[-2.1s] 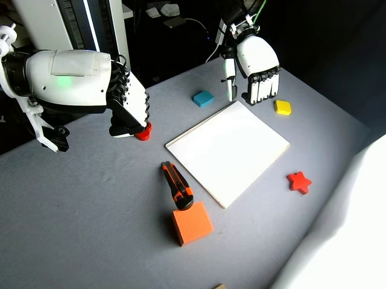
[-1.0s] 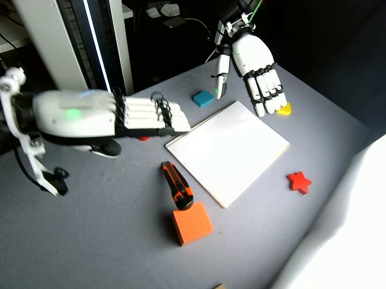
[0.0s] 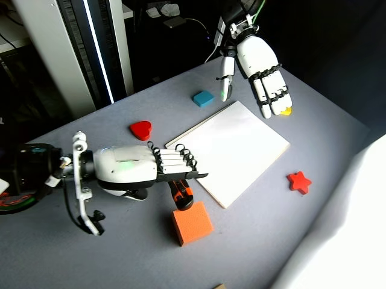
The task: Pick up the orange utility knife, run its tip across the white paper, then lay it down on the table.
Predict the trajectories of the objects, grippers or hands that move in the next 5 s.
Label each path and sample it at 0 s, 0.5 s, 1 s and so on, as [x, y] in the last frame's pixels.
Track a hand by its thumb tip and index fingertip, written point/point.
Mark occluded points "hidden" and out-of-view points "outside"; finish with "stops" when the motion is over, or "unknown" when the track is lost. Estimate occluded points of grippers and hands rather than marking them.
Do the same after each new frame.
orange cube: [192, 224] [192, 224] [192, 224] [192, 224] [192, 224] [192, 224] [192, 224] [193, 224] [192, 224] [187, 226] [182, 228]
left robot hand: [146, 194]/[197, 157] [161, 192]/[211, 155] [164, 197]/[213, 161] [168, 197]/[218, 163] [169, 198]/[218, 165] [170, 199]/[217, 168] [169, 198]/[216, 172] [173, 197]/[213, 173] [174, 196]/[211, 170] [171, 197]/[202, 173] [169, 199]/[193, 177]

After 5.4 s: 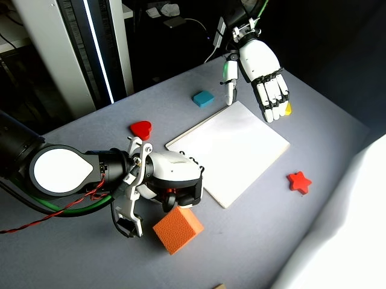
orange and black utility knife: [173, 187] [171, 181] [169, 176] [168, 163] [167, 171] [195, 159] [219, 150] [224, 148] [220, 153] [219, 154] [214, 155]
orange cube: [178, 229] [180, 226] stops
left robot hand: [167, 200]/[186, 179] [168, 198]/[184, 176] [168, 196]/[182, 172] [169, 180]/[184, 160] [167, 192]/[184, 169] [197, 186]/[212, 161] [222, 181]/[233, 155] [227, 179]/[236, 153] [225, 184]/[232, 158] [224, 185]/[231, 160] [220, 185]/[228, 161]

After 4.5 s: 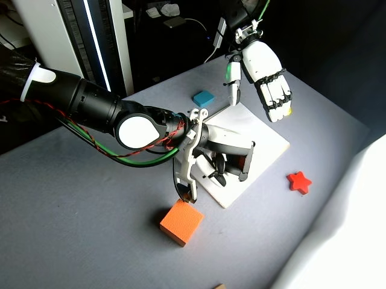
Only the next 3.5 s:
orange and black utility knife: [219, 154] [214, 155] [209, 156] [204, 157] [155, 161] [144, 172] [142, 186] [140, 200]
orange cube: [182, 222] [180, 225] [178, 227] stops
left robot hand: [224, 185]/[231, 160] [220, 185]/[228, 161] [215, 186]/[225, 162] [210, 187]/[222, 163] [158, 187]/[175, 166] [149, 186]/[172, 170] [150, 184]/[180, 174] [151, 183]/[188, 177]
right robot hand: [233, 105]/[274, 122] [236, 105]/[276, 119] [238, 104]/[279, 117] [241, 103]/[282, 114] [239, 103]/[279, 115] [236, 105]/[276, 118] [232, 106]/[272, 121] [229, 107]/[268, 123]

